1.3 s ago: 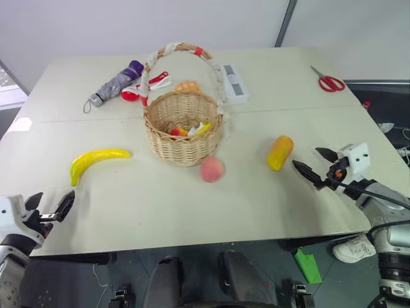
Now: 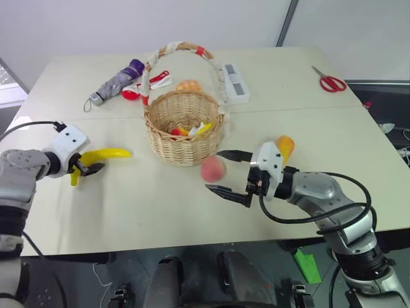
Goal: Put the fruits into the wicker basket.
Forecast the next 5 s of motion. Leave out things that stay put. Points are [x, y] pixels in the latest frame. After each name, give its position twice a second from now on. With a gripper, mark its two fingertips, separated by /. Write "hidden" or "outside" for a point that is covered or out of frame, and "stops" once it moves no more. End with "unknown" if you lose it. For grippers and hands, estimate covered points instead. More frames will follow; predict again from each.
yellow banana: [94, 158] [97, 149] [145, 125] [189, 112] [188, 121] stops
pink peach: [212, 169] [212, 169] [212, 169] [212, 169] [213, 169] [211, 168] [201, 143] [177, 127] [162, 130] stops
yellow-orange mango: [280, 153] [280, 153] [280, 153] [280, 153] [280, 153] [279, 152] [279, 152] hidden [279, 151] [277, 149] [269, 138]
left gripper: [92, 156]/[105, 164] [94, 144]/[107, 151] [138, 117]/[150, 127] [179, 90]/[192, 105] [166, 109]/[181, 131] [150, 148]/[162, 171] [141, 140]/[157, 160] [143, 135]/[160, 153] [191, 144]/[204, 167] [195, 148]/[208, 172] [187, 150]/[201, 172]
right gripper: [205, 185]/[216, 153] [206, 184]/[218, 152] [209, 175]/[222, 144] [211, 169]/[225, 141] [205, 173]/[221, 151] [198, 177]/[212, 156] [189, 154]/[203, 133] [170, 115]/[190, 89] [266, 141]/[290, 137] [267, 145]/[286, 142] [260, 141]/[277, 132]

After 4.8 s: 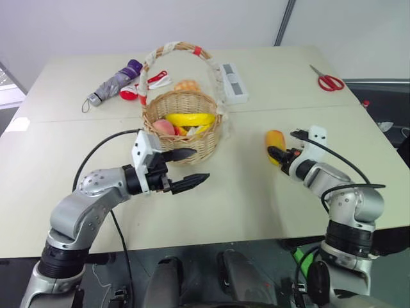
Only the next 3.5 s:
yellow banana: [189, 119] [189, 120] [190, 120] [193, 120] [201, 118] [253, 110] [301, 110] [301, 110]
pink peach: [163, 130] [164, 130] [164, 130] [166, 129] [172, 126] [222, 109] [272, 101] [272, 101]
yellow-orange mango: [276, 147] [239, 131] [189, 121] [182, 119] [189, 117] [240, 105] [289, 102] [288, 102]
wicker basket: [183, 117] [183, 118] [183, 118] [185, 118] [192, 115] [247, 104] [297, 103] [297, 103]
left gripper: [197, 151]/[210, 175] [177, 147]/[192, 168] [160, 143]/[177, 161] [156, 134]/[174, 150] [157, 125]/[176, 141] [165, 127]/[183, 143] [167, 131]/[184, 145] [131, 151]/[151, 160]
right gripper: [267, 148]/[284, 145] [230, 132]/[248, 119] [179, 118]/[199, 96] [189, 119]/[203, 100] [216, 103]/[228, 102] [278, 98]/[285, 99] [311, 111]/[319, 111] [250, 160]/[267, 145]

